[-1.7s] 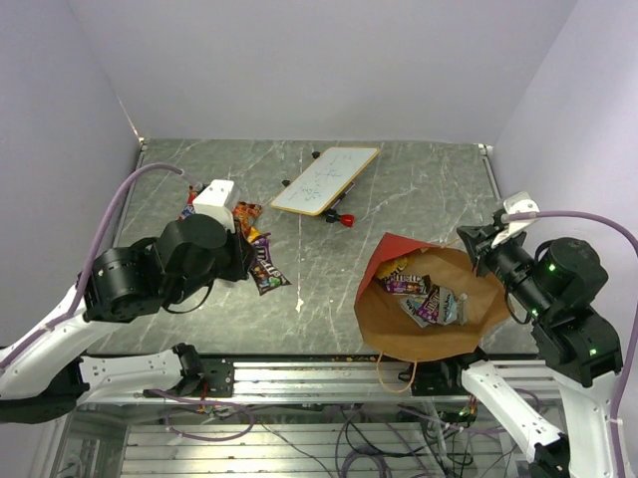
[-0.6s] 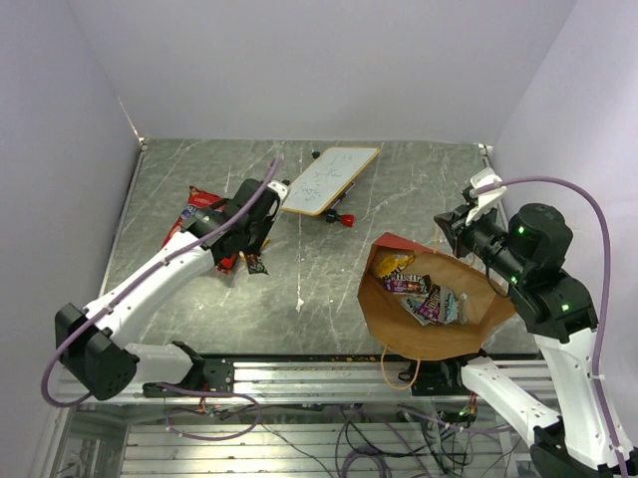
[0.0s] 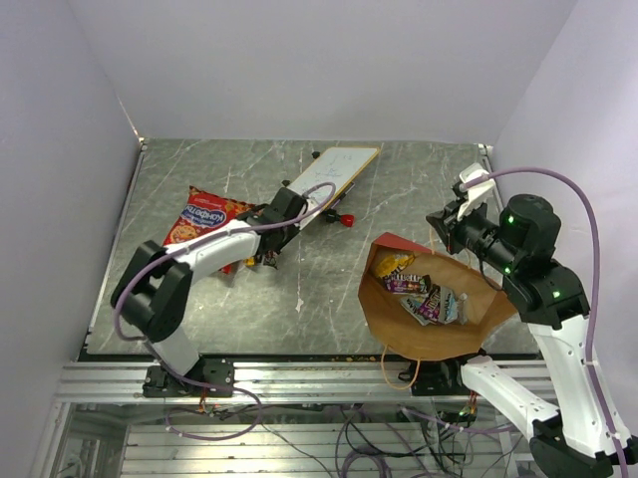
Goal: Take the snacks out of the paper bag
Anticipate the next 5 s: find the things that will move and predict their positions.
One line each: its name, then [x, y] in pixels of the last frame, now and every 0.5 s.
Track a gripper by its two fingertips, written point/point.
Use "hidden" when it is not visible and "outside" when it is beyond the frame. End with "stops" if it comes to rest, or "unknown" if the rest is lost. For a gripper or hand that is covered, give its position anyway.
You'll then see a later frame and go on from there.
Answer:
purple candy packet C: [407, 284] [407, 284] [407, 284] [407, 284] [407, 284] [405, 282] [404, 282] [405, 283] [401, 276] stops
robot's left gripper: [273, 238]/[273, 238] [259, 211]/[278, 225] [259, 227]/[286, 238] [331, 274]/[355, 294] [397, 303]/[413, 327] [411, 294]/[420, 308] [419, 298]/[436, 325] [417, 295]/[436, 321] [414, 296]/[418, 300] [419, 300]/[419, 300] [414, 290]/[428, 305]

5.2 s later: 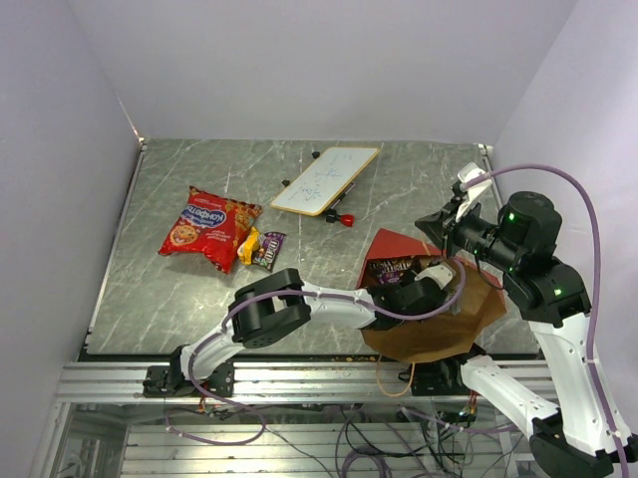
purple candy packet B: hidden hidden hidden hidden [392, 295] [344, 284] hidden hidden [277, 251] stops
robot's left gripper: [412, 288]/[428, 304] [419, 291]/[430, 302] [418, 301]/[418, 301] [411, 313]/[411, 313] [398, 308]/[398, 308] [304, 265]/[304, 265] [273, 245]/[273, 245] [286, 251]/[286, 251] [274, 255]/[282, 260] [276, 247]/[301, 258] [332, 305]/[357, 320]
robot's right gripper: [416, 221]/[417, 220] [414, 222]/[415, 221] [416, 221]/[416, 221] [424, 217]/[425, 216] [426, 221]/[427, 220] [425, 222]/[426, 221] [419, 221]/[420, 221] [424, 221]/[425, 221] stops

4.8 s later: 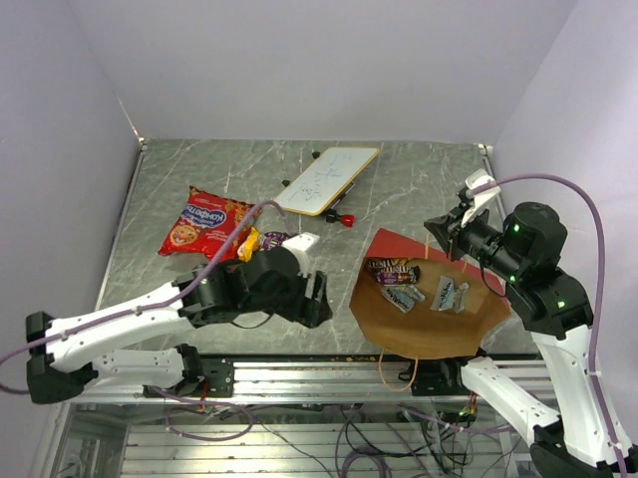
robot's left gripper: [307, 302]/[331, 313] [368, 294]/[393, 315] [406, 302]/[420, 318] [404, 303]/[418, 319] [403, 278]/[423, 295] [394, 267]/[411, 281] [399, 273]/[401, 275] [417, 306]/[419, 309] [373, 299]/[376, 303] [264, 227]/[267, 228] [274, 226]/[277, 226]

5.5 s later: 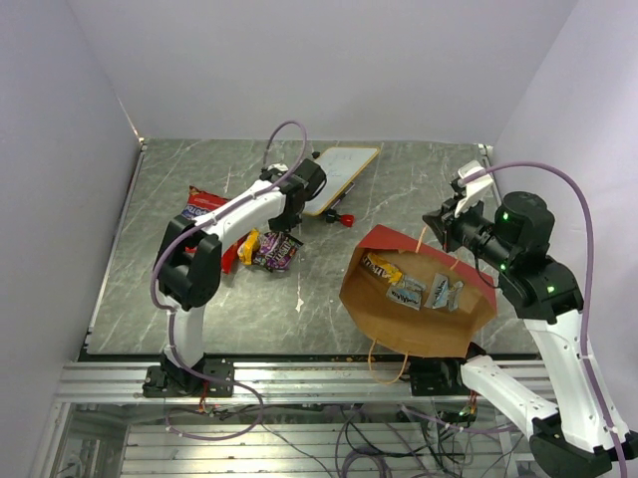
yellow candy packet: [382, 268] [382, 268] [382, 268] [382, 268] hidden [382, 266] [382, 264] [382, 262] [383, 262] [386, 279] [364, 308]
robot's left gripper: [276, 230]/[278, 230] [261, 229]/[283, 220] [256, 246]/[286, 231] [309, 254]/[332, 251] [380, 288]/[406, 310] [397, 289]/[415, 313] [388, 262]/[410, 285] [386, 260]/[405, 282] [391, 265]/[395, 271] [410, 292]/[411, 293] [375, 308]/[376, 309]
robot's right gripper: [424, 215]/[425, 215] [424, 216]/[425, 216] [424, 223]/[425, 223] [417, 220]/[418, 220] [414, 211]/[415, 211] [408, 207]/[409, 207] [404, 207]/[405, 206] [402, 209]/[403, 208] [402, 211]/[402, 211] [406, 215]/[407, 214] [412, 218]/[412, 217]

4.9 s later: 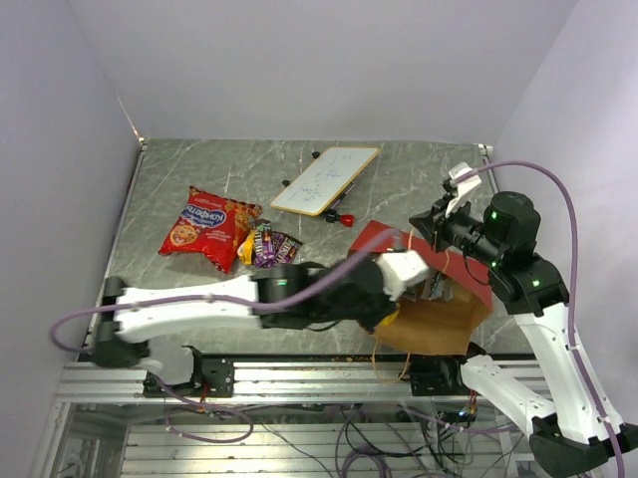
red paper bag: [420, 289] [417, 286] [416, 286] [416, 286] [416, 286] [415, 288] [411, 284] [409, 282] [409, 282] [408, 282] [396, 276]
yellow candy packet: [384, 314] [271, 280] [259, 256] [250, 235] [252, 240] hidden [252, 240] stops
silver snack packet A: [438, 285] [438, 283] [438, 283] [438, 283] [438, 283] [438, 283] [436, 283] [434, 283] [433, 283] [431, 284] [420, 281]
robot's left gripper: [395, 307]/[396, 309] [277, 274]/[279, 275] [261, 226]/[262, 226] [262, 223]/[263, 223] [255, 214]/[278, 215] [283, 284]/[307, 281] [373, 293]/[390, 307] [415, 300]/[420, 306] [410, 281]/[426, 293] [417, 283]/[433, 293] [423, 286]/[424, 287]
robot's right gripper: [411, 218]/[412, 217] [417, 206]/[417, 206] [414, 203]/[415, 203] [422, 205]/[423, 204] [422, 207]/[423, 207] [415, 212]/[415, 212] [411, 204]/[412, 203] [407, 197]/[408, 196] [406, 202]/[407, 201] [411, 204]/[411, 203] [415, 204]/[416, 204]

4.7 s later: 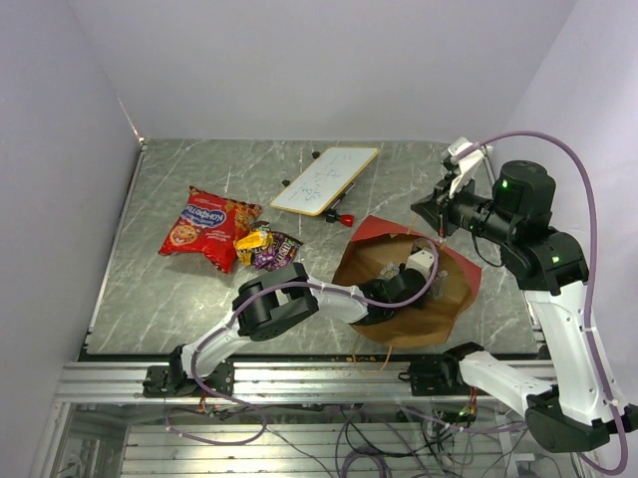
red paper bag: [407, 282] [386, 271] [392, 265] [426, 278] [423, 284] [419, 290] [414, 285] [411, 283] [412, 287] stops
silver snack packet A: [430, 284] [410, 278] [390, 293] [336, 268] [308, 264] [287, 247] [244, 228] stops
silver snack packet B: [396, 279] [422, 279] hidden [413, 281] [416, 279] [415, 282] [410, 279] [407, 279] [402, 283] [399, 286] hidden
robot's left gripper: [424, 286]/[429, 289] [419, 284]/[419, 284] [383, 298]/[383, 298] [323, 273]/[323, 273] [298, 275]/[298, 275] [280, 249]/[280, 249] [237, 228]/[237, 228] [228, 238]/[245, 231] [267, 242]/[291, 238] [366, 302]/[374, 307] [388, 303]/[394, 309]
robot's right gripper: [412, 205]/[413, 204] [417, 204]/[418, 204] [421, 203]/[422, 203] [456, 183]/[457, 183] [405, 236]/[405, 235] [406, 244]/[407, 243] [411, 216]/[412, 215] [406, 209]/[406, 208] [409, 214]/[410, 213] stops

